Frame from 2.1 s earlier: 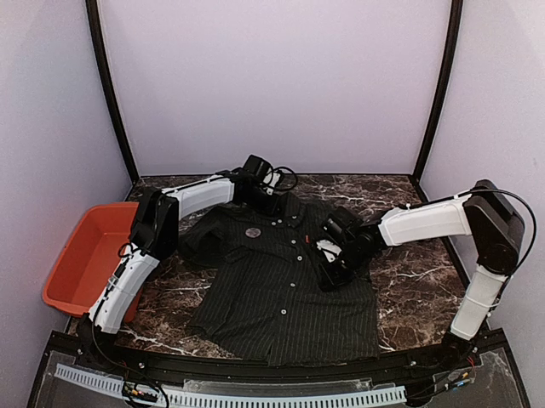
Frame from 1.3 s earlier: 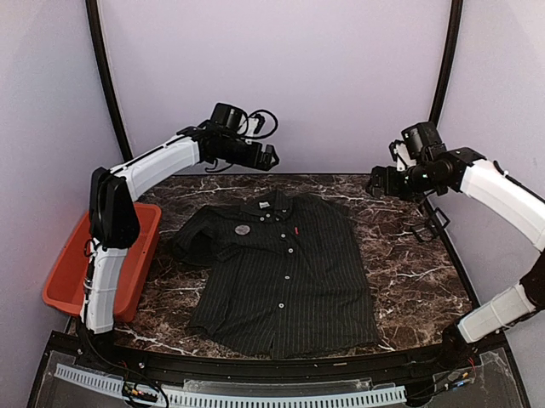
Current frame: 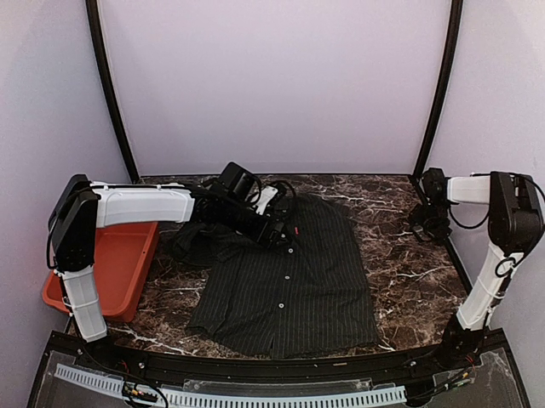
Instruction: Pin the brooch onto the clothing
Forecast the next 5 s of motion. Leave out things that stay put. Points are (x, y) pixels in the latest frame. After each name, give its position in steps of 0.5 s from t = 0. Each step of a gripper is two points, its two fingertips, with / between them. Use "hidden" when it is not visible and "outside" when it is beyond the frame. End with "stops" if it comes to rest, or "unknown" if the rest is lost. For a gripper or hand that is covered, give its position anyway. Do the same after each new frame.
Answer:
robot's right gripper: (415, 226)/(436, 242) (418, 227)/(437, 244) (419, 227)/(436, 243) (421, 228)/(434, 241) (421, 227)/(432, 238) (420, 225)/(431, 237) (421, 228)/(431, 237) (423, 229)/(430, 235) (416, 227)/(426, 236) stops

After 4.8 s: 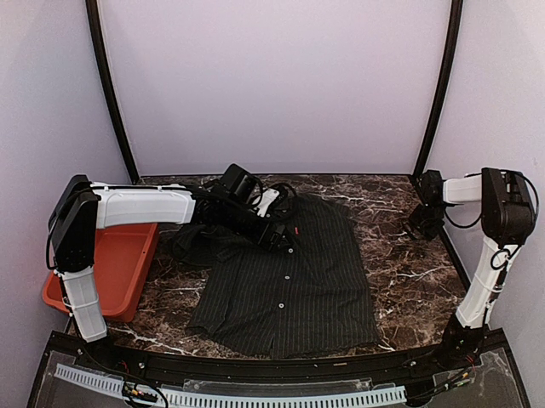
round white-backed brooch: (414, 231) (413, 232) (409, 235) (393, 234) (342, 211) (305, 223) (292, 234) (285, 241) (281, 242) stops
black hinged display box: (422, 224) (421, 224) (417, 228) (409, 231) stops
robot's left gripper: (269, 232)/(292, 245) (269, 232)/(292, 245) (268, 231)/(292, 245) (267, 222)/(291, 236) (275, 216)/(287, 242) (269, 219)/(274, 250) (270, 218)/(273, 249) (275, 223)/(272, 251) (279, 236)/(272, 257) (278, 237)/(274, 252) (278, 238)/(275, 249)
robot's right gripper: (413, 229)/(424, 237) (414, 229)/(423, 237) (407, 235)/(416, 243) (396, 233)/(406, 240) (334, 203)/(344, 208) (298, 214)/(303, 219) (283, 227)/(285, 233) (272, 239)/(273, 245) stops

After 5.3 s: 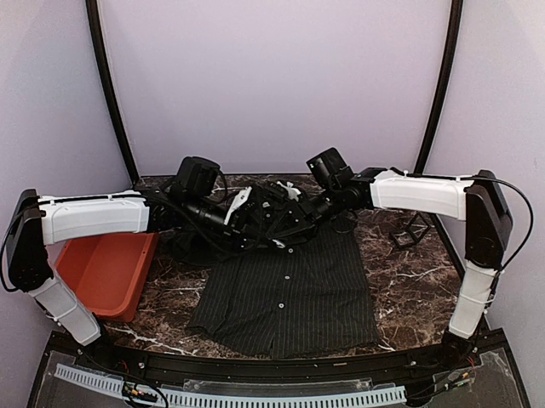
round white-backed brooch: (278, 243) (280, 241) (281, 236) (288, 225) (291, 215) (290, 211) (291, 215) (292, 231) (294, 238) (293, 240) (294, 244)
robot's left gripper: (277, 241)/(275, 247) (277, 242)/(276, 246) (278, 241)/(277, 242) (288, 226)/(288, 227) (291, 220)/(291, 220) (290, 216)/(290, 217) (289, 214)/(287, 220) (287, 218)/(283, 228) (291, 234)/(288, 240) (291, 238)/(288, 243) (291, 238)/(285, 246)
robot's right gripper: (268, 238)/(268, 246) (266, 236)/(267, 245) (270, 228)/(272, 237) (293, 217)/(297, 214) (294, 216)/(298, 212) (295, 213)/(296, 211) (294, 216)/(294, 216) (298, 226)/(298, 226) (296, 236)/(296, 236) (296, 239)/(296, 239) (297, 242)/(297, 242)

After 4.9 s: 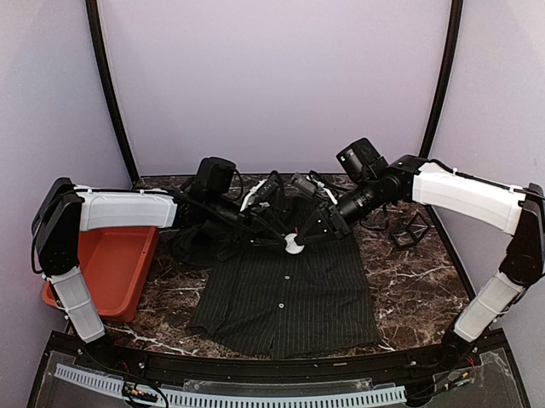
round white-backed brooch: (294, 244) (294, 246) (293, 239) (292, 222) (290, 209) stops
robot's left gripper: (291, 238)/(285, 246) (290, 240)/(287, 244) (290, 242)/(290, 242) (286, 216)/(286, 217) (284, 208)/(284, 208) stops
robot's right gripper: (297, 242)/(297, 242) (297, 244)/(297, 244) (296, 245)/(297, 243) (308, 243)/(311, 228) (297, 219)/(303, 207) (296, 209)/(299, 200) (289, 205)/(290, 199) (289, 210)/(290, 206) (288, 217)/(289, 213) (290, 214)/(291, 210) (293, 212)/(294, 209)

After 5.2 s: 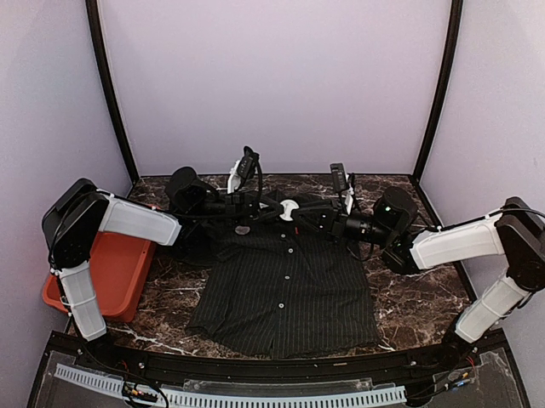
round white-backed brooch: (290, 209) (289, 209) (306, 192) hidden hidden (351, 217) (351, 217) (342, 218) (329, 220) (323, 224) (326, 224)
robot's left gripper: (284, 209)/(283, 210) (283, 208)/(282, 208) (267, 192)/(264, 197) (266, 168)/(278, 187) (294, 210)/(302, 223) (306, 210)/(316, 216) (306, 224)/(314, 227) (306, 230)/(309, 231) stops
robot's right gripper: (293, 213)/(294, 209) (292, 211)/(292, 210) (314, 189)/(314, 189) (346, 187)/(347, 187) (354, 207)/(355, 207) (354, 215)/(354, 215) (354, 215)/(354, 215) (352, 216)/(352, 216) (335, 220)/(336, 220) (326, 223)/(327, 223) (327, 223)/(327, 223)

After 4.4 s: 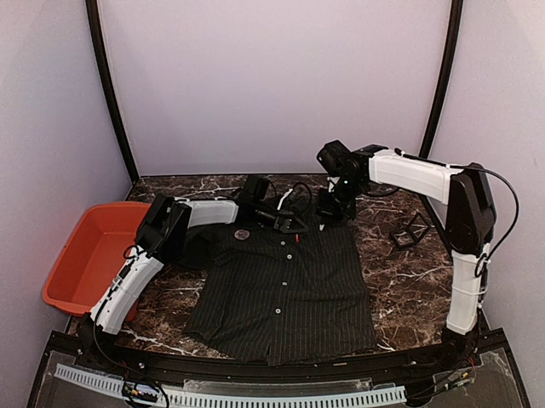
round white-backed brooch: (322, 224) (327, 224) (323, 224) (320, 226) (317, 228) (317, 235) (314, 235) (311, 236) (310, 237) (307, 240) (305, 241)
robot's right gripper: (325, 222)/(325, 222) (327, 222)/(328, 222) (324, 222)/(325, 222) (321, 224)/(321, 224) (318, 227)/(318, 227) (318, 236)/(318, 236) (315, 232)/(315, 232) (312, 234)/(312, 234) (309, 236)/(309, 236) stops

